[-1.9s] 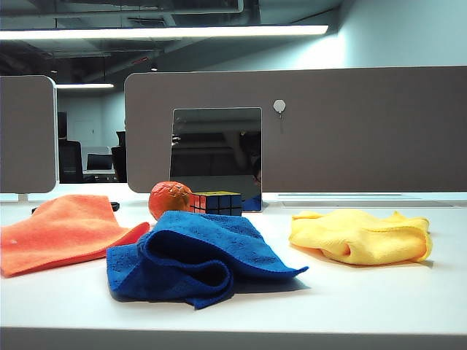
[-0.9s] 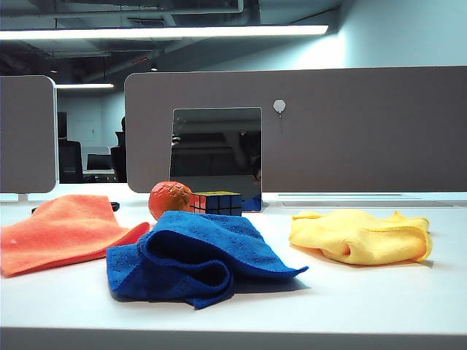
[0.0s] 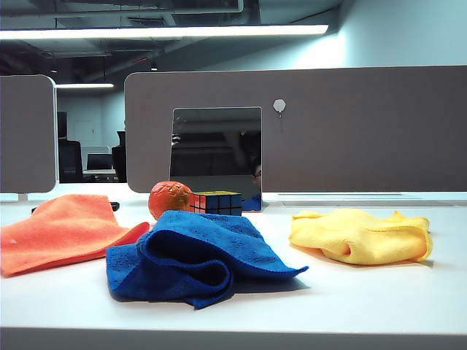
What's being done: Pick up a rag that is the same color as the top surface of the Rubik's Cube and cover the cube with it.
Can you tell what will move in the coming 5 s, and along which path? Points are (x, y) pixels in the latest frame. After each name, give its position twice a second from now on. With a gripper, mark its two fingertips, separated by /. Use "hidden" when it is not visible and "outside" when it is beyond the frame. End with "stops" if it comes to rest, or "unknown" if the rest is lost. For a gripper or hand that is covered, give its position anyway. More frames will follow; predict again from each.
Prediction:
yellow rag: (361, 237) (361, 237) (361, 237) (361, 237) (361, 237) (361, 237) (361, 237) (372, 234) (372, 233) (364, 192) (275, 138)
robot's left gripper: outside outside outside (40, 9)/(40, 9) (99, 47)/(99, 47) stops
robot's right gripper: outside outside outside (424, 58)/(425, 58) (396, 129)/(397, 129) (359, 148)/(373, 152) (359, 203)/(397, 209) (377, 227)/(401, 229) (387, 238)/(389, 238) (360, 146)/(361, 146) (275, 62)/(276, 62)

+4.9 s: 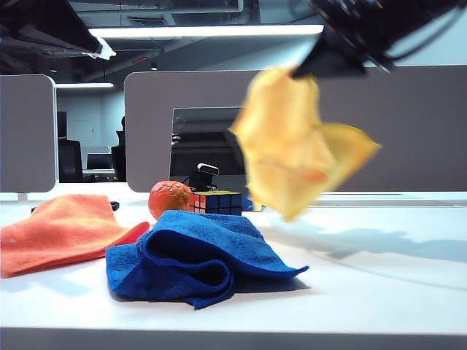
yellow rag: (296, 141) (188, 124) (202, 168) (230, 194) (237, 198) stops
robot's left gripper: (97, 46)/(97, 46) (96, 49)/(96, 49) (96, 50)/(96, 50) (96, 50)/(96, 50) (96, 50)/(96, 50) (86, 53)/(86, 53) (35, 43)/(35, 43) (8, 7)/(8, 7) outside outside outside
robot's right gripper: (294, 79)/(295, 80) (210, 41)/(211, 41) (236, 128)/(237, 128) (262, 134)/(263, 134) (253, 134)/(287, 135) (307, 30)/(344, 30) outside outside outside outside outside

